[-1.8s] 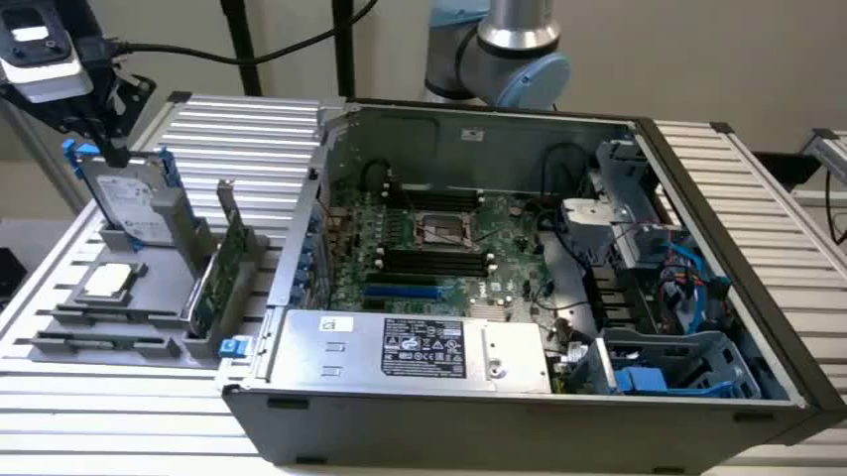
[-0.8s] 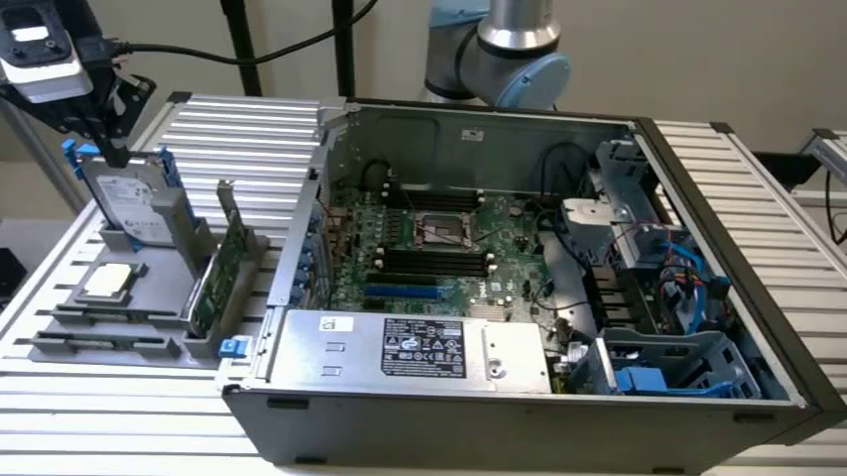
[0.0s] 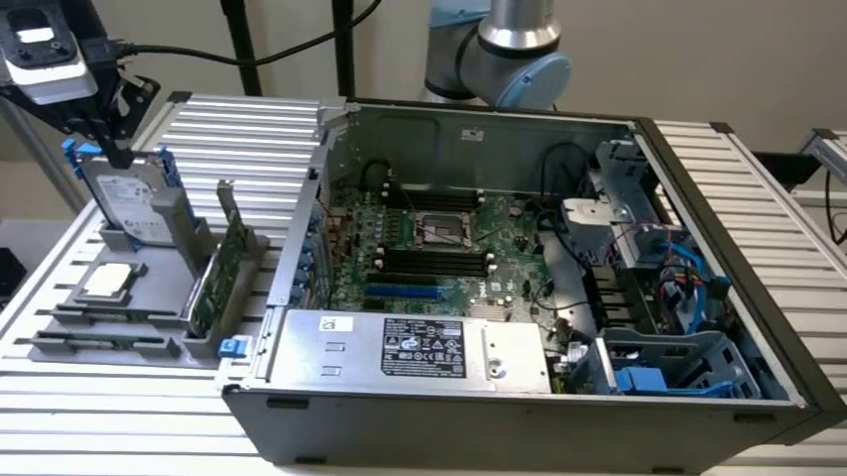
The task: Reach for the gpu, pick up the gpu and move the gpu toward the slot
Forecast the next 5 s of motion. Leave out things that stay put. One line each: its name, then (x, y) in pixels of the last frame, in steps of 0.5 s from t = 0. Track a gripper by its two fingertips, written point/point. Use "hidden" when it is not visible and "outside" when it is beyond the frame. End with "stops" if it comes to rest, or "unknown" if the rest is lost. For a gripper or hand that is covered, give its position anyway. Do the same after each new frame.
black two-finger gripper: (116, 167)/(128, 165) (125, 175)/(137, 174) (136, 184)/(148, 182) (151, 192)/(163, 189) (166, 198)/(178, 196) (172, 201)/(184, 199) (173, 202)/(185, 199) (174, 202)/(186, 199) (174, 203)/(187, 200) (169, 204)/(190, 203) (165, 206)/(193, 205)

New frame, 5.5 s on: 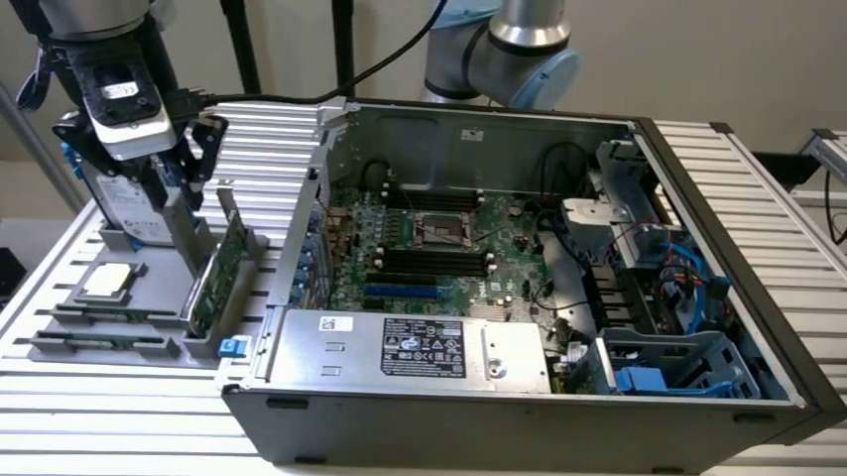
black two-finger gripper: (160, 208)/(196, 208) (163, 214)/(199, 214) (166, 220)/(201, 220) (169, 226)/(204, 226) (174, 232)/(208, 232) (178, 238)/(212, 238) (183, 245)/(216, 245) (187, 250)/(220, 250) (191, 257)/(224, 257) (195, 263)/(228, 263) (198, 267)/(231, 267)

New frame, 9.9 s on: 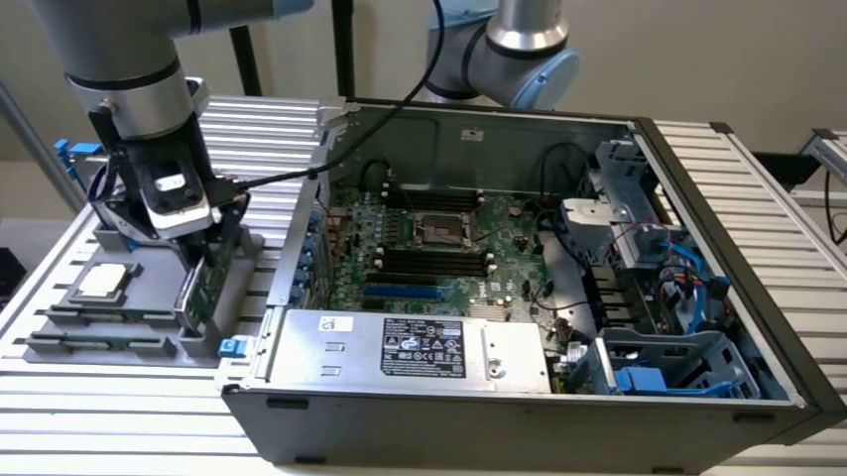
green graphics card: (210, 264) (205, 256) (198, 245) (192, 231) (192, 219) (197, 207) (212, 193) (230, 179) (250, 166) (272, 156) (298, 154)
black two-finger gripper: (203, 262)/(218, 262) (195, 251)/(212, 251) (186, 238)/(204, 238) (179, 223)/(198, 223) (178, 208)/(197, 208) (183, 191)/(204, 191) (198, 173)/(220, 173) (216, 155)/(239, 155) (237, 142)/(260, 142) (262, 136)/(286, 136) (288, 135)/(312, 135)

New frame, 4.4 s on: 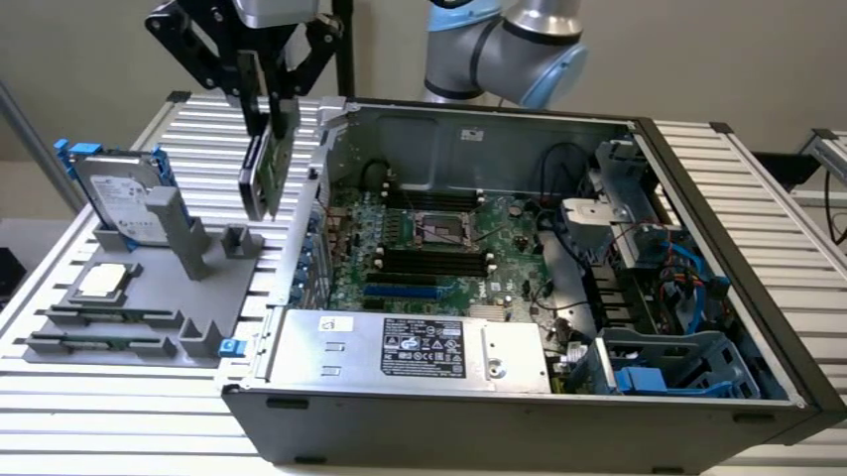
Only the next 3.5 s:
green graphics card: (267, 156) (293, 154) (318, 154) (343, 157) (370, 161) (398, 167) (423, 173) (447, 180)
black two-finger gripper: (257, 136)/(281, 136) (283, 135)/(307, 135) (310, 136)/(333, 136) (336, 138)/(360, 138) (363, 143)/(386, 143) (389, 148)/(412, 149) (414, 154)/(436, 156) (437, 160)/(459, 162)

